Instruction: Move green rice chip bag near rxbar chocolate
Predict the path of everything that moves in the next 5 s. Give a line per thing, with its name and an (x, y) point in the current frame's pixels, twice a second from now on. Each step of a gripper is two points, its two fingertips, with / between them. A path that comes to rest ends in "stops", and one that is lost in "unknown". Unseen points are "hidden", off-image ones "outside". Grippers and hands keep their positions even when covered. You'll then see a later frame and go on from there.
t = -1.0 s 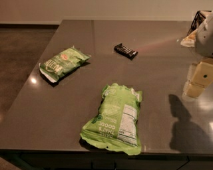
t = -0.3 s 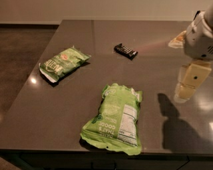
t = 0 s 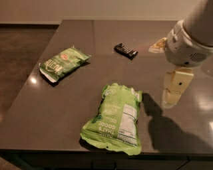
green rice chip bag: (115, 120) (115, 120) (115, 120) (115, 120) (115, 118) (114, 117) (112, 104) (111, 85) (116, 71) (124, 66) (130, 62)
robot gripper with beige fingers: (150, 50)/(166, 107) (125, 62)/(152, 116) (106, 73)/(143, 124) (99, 81)/(142, 127) (100, 89)/(137, 126) (104, 97)/(129, 122) (107, 89)/(124, 107) (110, 73)/(121, 88) (116, 61)/(124, 75) (123, 57)/(129, 69) (130, 54)/(135, 66)

